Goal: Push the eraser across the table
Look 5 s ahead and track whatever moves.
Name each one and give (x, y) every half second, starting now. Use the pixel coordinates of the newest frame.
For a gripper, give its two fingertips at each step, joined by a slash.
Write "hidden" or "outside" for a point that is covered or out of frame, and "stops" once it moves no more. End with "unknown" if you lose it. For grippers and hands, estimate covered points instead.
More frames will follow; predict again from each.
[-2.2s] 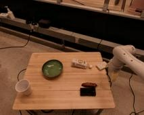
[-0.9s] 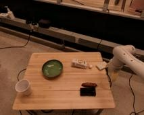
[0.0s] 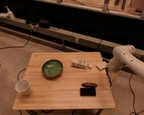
robot's right gripper: (112, 82)/(107, 69) (112, 82)/(107, 69) (112, 82)/(107, 69) (112, 82)/(107, 69) (112, 82)/(107, 69) (112, 82)/(107, 69) (111, 85)/(106, 70) (106, 87)/(104, 80) (105, 85)/(104, 84) (103, 88)/(103, 87) (101, 91)/(101, 90)

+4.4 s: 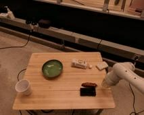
black rectangular eraser: (88, 92) (88, 92) (88, 92) (87, 92) (85, 92) (84, 92) (82, 93) (80, 94) (78, 95) (76, 96) (74, 97)
robot's right gripper: (104, 87)/(103, 86) (102, 90)/(101, 89) (99, 92)/(98, 91) (97, 93)/(97, 92) (94, 91)/(94, 90) (93, 92)/(92, 91) (90, 93)/(90, 92) (89, 93)/(88, 92) (86, 94)/(86, 93) (85, 95)/(84, 94) (83, 95)/(82, 94)

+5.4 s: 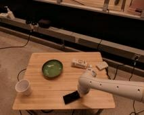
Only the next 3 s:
black rectangular eraser: (72, 98) (69, 99) (67, 100) (65, 101) (64, 102) (62, 102) (61, 103)
robot's right gripper: (81, 95)/(80, 95) (79, 97)/(78, 96) (76, 98)/(75, 97) (74, 98)/(74, 97) (72, 99)/(72, 98) (70, 100)/(70, 99) (70, 100)/(69, 99)

